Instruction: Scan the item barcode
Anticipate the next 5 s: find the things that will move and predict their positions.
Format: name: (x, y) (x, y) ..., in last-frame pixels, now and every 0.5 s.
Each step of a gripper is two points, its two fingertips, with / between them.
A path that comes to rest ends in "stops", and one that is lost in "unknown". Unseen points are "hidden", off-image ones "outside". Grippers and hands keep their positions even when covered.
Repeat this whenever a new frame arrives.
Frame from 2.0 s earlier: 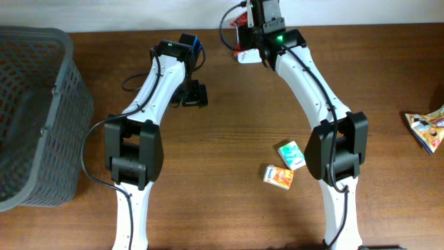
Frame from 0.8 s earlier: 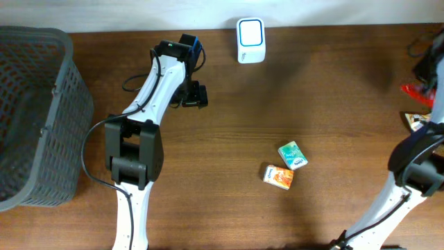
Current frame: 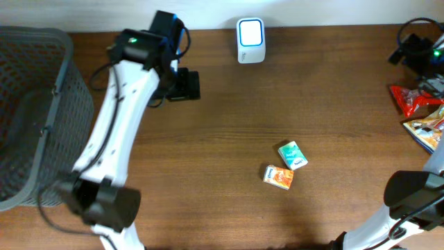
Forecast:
teal tissue pack: (293, 155) (293, 155) (293, 155) (293, 155) (293, 155) (293, 155) (293, 155) (293, 156) (294, 154) (293, 146) (281, 123)
robot's left gripper: (156, 100)/(194, 96) (220, 129)/(254, 133) (269, 164)/(287, 170) (269, 171)/(281, 175) (252, 149)/(268, 151) (216, 113)/(241, 112) (170, 132)/(202, 125) stops
robot's right gripper: (387, 58)/(417, 83) (379, 57)/(409, 80) (379, 57)/(409, 80) (379, 57)/(409, 80) (379, 57)/(409, 80) (379, 57)/(409, 80) (380, 54)/(410, 77) (315, 86)/(347, 96) (280, 159)/(290, 158) (277, 141)/(286, 140) (269, 116)/(282, 114)

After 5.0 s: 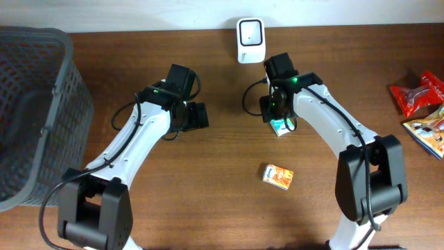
teal tissue pack: (281, 123) (279, 124) (277, 126) (273, 127) (267, 127) (260, 127) (256, 127) (257, 127) (258, 125) (257, 121) (258, 113)
robot's right gripper: (268, 115)/(283, 112) (278, 126)/(283, 124) (268, 112)/(268, 112) (266, 133)/(282, 124) (280, 125)/(281, 125) (245, 129)/(248, 130) (288, 120)/(299, 123) (257, 128)/(268, 130) (264, 130)/(274, 132) (264, 130)/(271, 131) (263, 114)/(263, 114)

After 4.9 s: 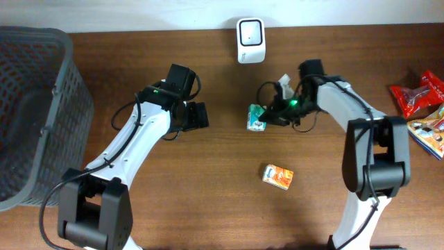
teal tissue pack: (257, 118) (263, 94) (263, 93) hidden hidden hidden hidden hidden hidden hidden hidden
robot's left gripper: (169, 128)/(201, 121) (169, 128)/(201, 121) (169, 128)/(201, 121) (169, 128)/(201, 121) (169, 128)/(201, 121) (169, 128)/(201, 121) (169, 128)/(201, 121) (169, 128)/(201, 121) (169, 128)/(201, 121) (169, 128)/(201, 121) (187, 133)/(217, 127)
robot's right gripper: (262, 120)/(262, 121) (267, 98)/(267, 98) (267, 96)/(267, 96) (267, 97)/(267, 97) (273, 82)/(273, 82) (271, 26)/(271, 26) (256, 33)/(256, 32) (352, 35)/(352, 35) (424, 90)/outside (345, 103)/(375, 118) (320, 112)/(346, 129)

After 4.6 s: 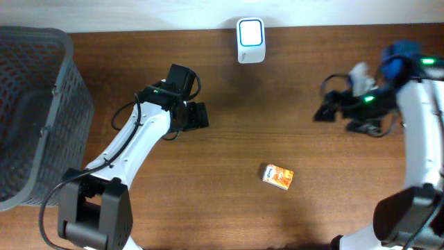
orange tissue pack: (278, 177) (278, 177) (278, 177) (278, 177) (272, 169) (262, 156) (255, 146) (254, 145) (250, 143) (257, 139) (254, 112)
robot's left gripper: (169, 128)/(201, 121) (209, 140)/(239, 139) (255, 169)/(276, 185) (190, 127)/(221, 125) (185, 126)/(216, 123) (185, 126)/(216, 123) (185, 127)/(215, 125) stops
robot's right gripper: (311, 121)/(340, 130) (336, 111)/(361, 131) (336, 115)/(359, 133) (281, 170)/(300, 173) (276, 183)/(295, 188) (265, 145)/(271, 147) (258, 115)/(286, 129) (259, 145)/(271, 170) (255, 144)/(262, 163) (258, 146)/(258, 146) (262, 112)/(262, 112)

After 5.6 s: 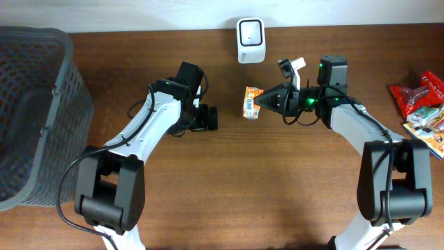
orange tissue pack: (253, 103) (250, 97) hidden hidden (254, 31) (254, 31) hidden hidden hidden (425, 110) (425, 110)
robot's right gripper: (255, 101)/(255, 100) (253, 96)/(253, 96) (278, 55)/(279, 55) (254, 20)/(254, 19) (258, 30)/(258, 29) (255, 29)/(255, 29) (271, 16)/(271, 16) (358, 33)/(359, 33) (425, 97)/outside outside (371, 143)/(398, 172)

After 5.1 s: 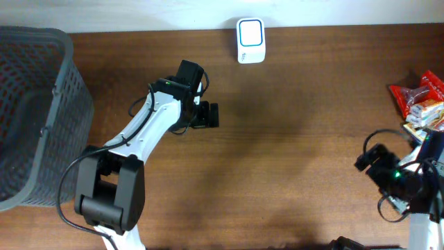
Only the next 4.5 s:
robot's right gripper: (359, 159)/(386, 188) (345, 171)/(373, 199) (324, 153)/(359, 167) (320, 153)/(351, 160) (319, 149)/(351, 150) (320, 148)/(351, 151) (320, 149)/(352, 153) stops

